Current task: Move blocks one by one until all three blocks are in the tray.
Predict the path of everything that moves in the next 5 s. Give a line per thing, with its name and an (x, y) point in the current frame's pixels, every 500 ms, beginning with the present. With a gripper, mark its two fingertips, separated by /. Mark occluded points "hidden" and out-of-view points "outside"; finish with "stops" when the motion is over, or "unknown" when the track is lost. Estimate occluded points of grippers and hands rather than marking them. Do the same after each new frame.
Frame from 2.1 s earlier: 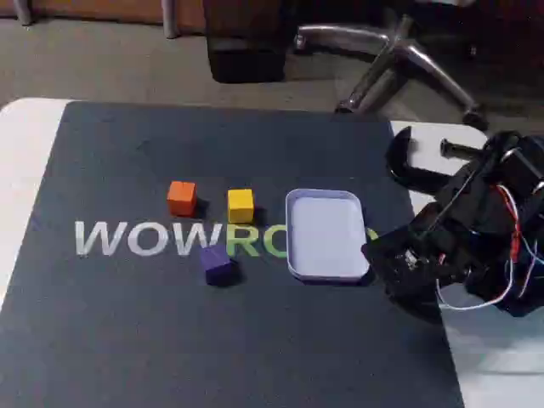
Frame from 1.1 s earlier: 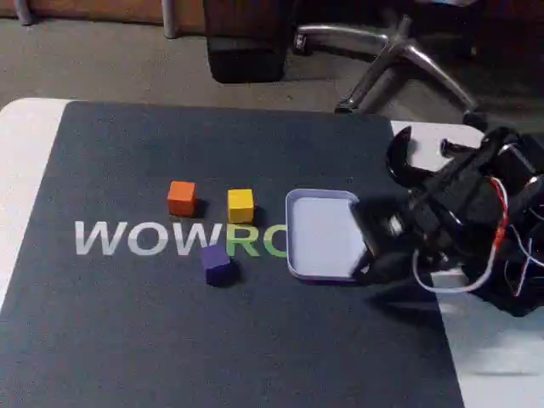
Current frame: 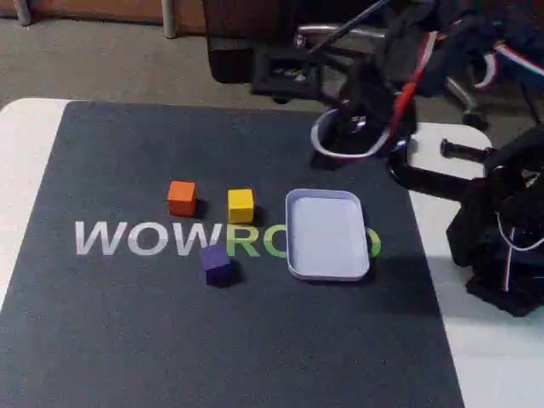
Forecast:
yellow block: (241, 206) (241, 206) (241, 206) (241, 206) (241, 204) (246, 191) (278, 165) (301, 147) (279, 163) (297, 168) (300, 187)
gripper: (310, 168)/(310, 168) (255, 181)/(254, 196) (246, 179)/(244, 206) (243, 181)/(243, 215) (241, 191)/(242, 220) (234, 199)/(235, 216) (292, 140)/(298, 159) (295, 142)/(306, 160) (266, 155)/(274, 174) (292, 163)/(299, 183) (298, 185)/(301, 205)

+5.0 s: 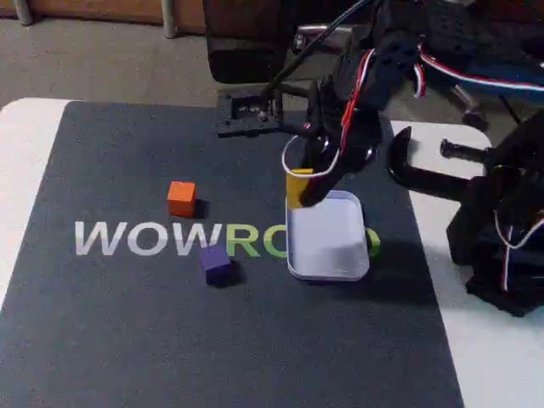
yellow block: (300, 188) (304, 190) (314, 204) (331, 218) stops
purple block: (217, 264) (217, 264) (217, 264) (217, 264) (217, 264) (217, 264) (217, 264) (217, 264) (217, 264) (216, 263) (226, 251)
gripper: (299, 184)/(302, 203) (304, 177)/(309, 196) (303, 173)/(311, 202) (270, 194)/(278, 228) (229, 204)/(231, 239) (218, 222)/(228, 259) (221, 236)/(232, 274) (211, 249)/(222, 287) (194, 260)/(204, 294) (189, 251)/(194, 271) (195, 245)/(200, 264)

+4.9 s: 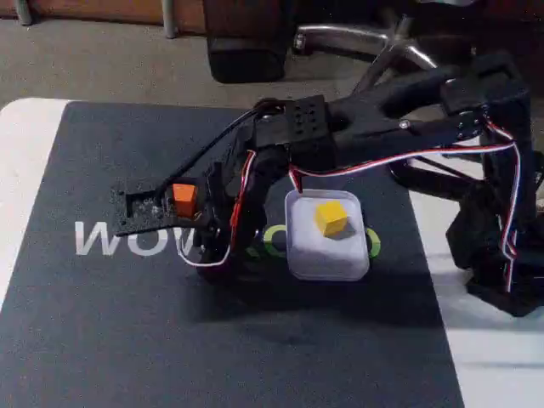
yellow block: (331, 218) (331, 218) (331, 218) (331, 218) (331, 218) (333, 222) (337, 228) stops
purple block: (216, 262) (266, 205) (316, 149) (320, 160) (322, 158) (318, 179) (313, 207) (311, 218) stops
gripper: (191, 248)/(195, 268) (227, 204)/(232, 223) (290, 148)/(301, 167) (294, 160)/(306, 178) (295, 155)/(306, 173) (295, 155)/(313, 185) (273, 169)/(289, 209) (239, 174)/(236, 212) (208, 181)/(199, 217) (194, 171)/(181, 204) (189, 174)/(176, 207)

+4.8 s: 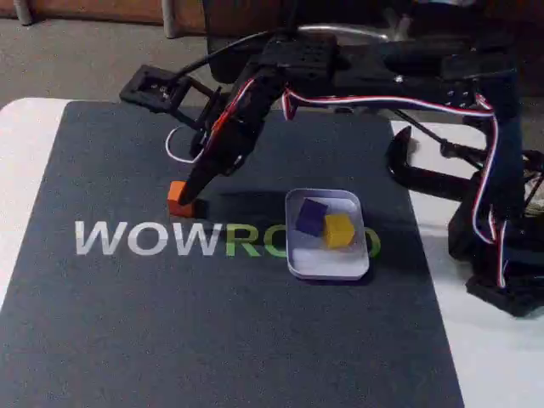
purple block: (311, 218) (311, 218) (311, 218) (311, 218) (311, 218) (311, 218) (311, 218) (311, 218) (311, 223) (311, 229) (311, 234)
orange block: (181, 198) (181, 198) (181, 190) (216, 180) (252, 171) (287, 162) (304, 162) (321, 162) (323, 176) (323, 193) (322, 207)
gripper: (192, 169)/(178, 201) (186, 179)/(173, 211) (185, 179)/(178, 197) (190, 180)/(184, 195) (220, 149)/(220, 167) (285, 151)/(295, 170) (309, 162)/(321, 180) (321, 150)/(332, 169) (318, 148)/(342, 189) (316, 149)/(342, 194) (304, 159)/(324, 208)

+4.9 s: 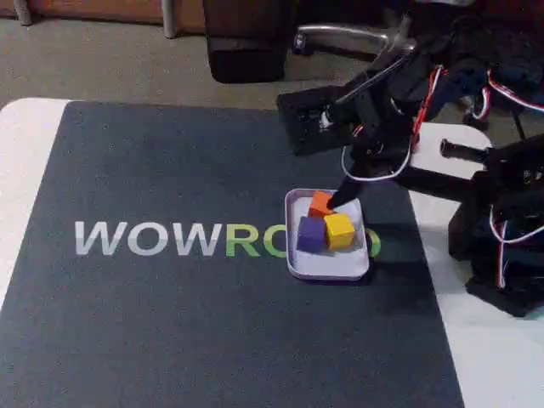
gripper: (305, 158)/(326, 206) (294, 166)/(307, 218) (316, 148)/(316, 148) (336, 173)/(336, 173) (345, 202)/(345, 202) (349, 221)/(349, 221) (364, 226)/(364, 226) (365, 223)/(365, 223) (363, 234)/(366, 243) stops

